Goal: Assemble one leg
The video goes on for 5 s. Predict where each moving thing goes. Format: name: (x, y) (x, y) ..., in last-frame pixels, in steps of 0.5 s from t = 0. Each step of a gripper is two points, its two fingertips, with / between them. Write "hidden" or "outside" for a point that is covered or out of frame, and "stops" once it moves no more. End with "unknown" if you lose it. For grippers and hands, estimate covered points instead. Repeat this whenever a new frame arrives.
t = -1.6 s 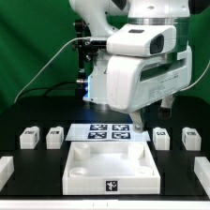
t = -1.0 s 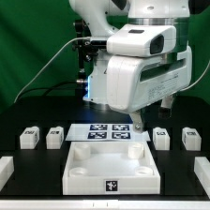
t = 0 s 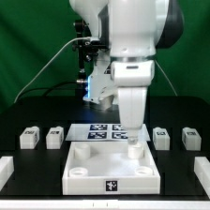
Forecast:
white square tabletop: (111, 168) (111, 168) (111, 168) (110, 168) (115, 168) (134, 171) (159, 179) stops
gripper: (130, 146)/(128, 134) (107, 158)/(106, 146) (105, 155)/(105, 148) (105, 152)/(105, 151) (105, 152)/(105, 151) (135, 160)/(135, 159) (149, 164)/(148, 162) (149, 167)/(147, 159) (150, 173)/(146, 155) (150, 173)/(146, 155) (148, 150)/(151, 134)

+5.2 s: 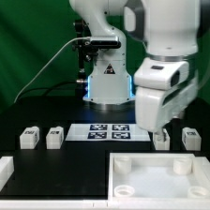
white table leg with tags: (192, 139) (192, 139) (192, 139) (192, 139) (192, 139) (192, 139) (193, 139) (194, 139) (191, 125) (184, 104) (178, 103)
gripper: (160, 141)/(172, 128) (168, 138)/(191, 129) (183, 133)/outside (181, 128)/(208, 125) (181, 131)/(208, 127) (181, 137)/(207, 135) (187, 137)/(202, 136) (188, 137)/(200, 136) (183, 129)/(195, 127) (180, 105)/(194, 103) (163, 105)/(179, 102)

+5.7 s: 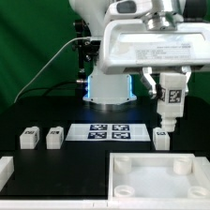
white table leg with tags: (171, 100) (191, 134) (201, 152) (201, 163) (201, 170) (202, 171) stops
gripper: (160, 98)/(178, 98) (180, 132)/(197, 129) (192, 149)/(208, 146) (190, 160)/(208, 157) (190, 168)/(207, 165) (189, 169)/(208, 166) (180, 171)/outside (179, 168)/outside (182, 155)/outside (182, 166)/outside (192, 166)/outside

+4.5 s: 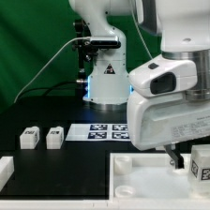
gripper: (182, 166)/outside (192, 166)/outside (191, 163)/outside (190, 159)/(207, 163) (206, 159)/outside (194, 157)/outside (179, 160)/outside (188, 162)/outside (196, 157)/outside outside (188, 155)/outside

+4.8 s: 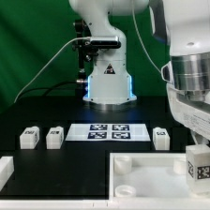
gripper: (203, 158)/outside (183, 159)/outside (186, 163)/outside (193, 160)/outside (200, 160)/outside (186, 161)/outside (178, 165)/outside (185, 165)/outside (193, 162)/(208, 169) (195, 162)/(202, 170) (189, 161)/outside

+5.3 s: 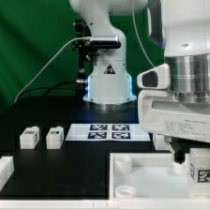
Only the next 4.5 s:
white square tabletop: (159, 179) (159, 179) (159, 179) (159, 179) (159, 179) (159, 179) (159, 179) (159, 179) (159, 179) (154, 178)
white table leg with tags: (201, 173) (201, 173) (201, 174) (201, 174) (201, 174) (201, 174) (201, 174) (201, 174) (201, 174) (193, 173)
gripper: (183, 163)/outside (181, 164)/outside (193, 162)/outside (201, 161)/(207, 169) (200, 158)/(208, 173) (195, 157)/outside (195, 157)/outside (199, 157)/outside (168, 168)/outside (176, 167)/(201, 169)

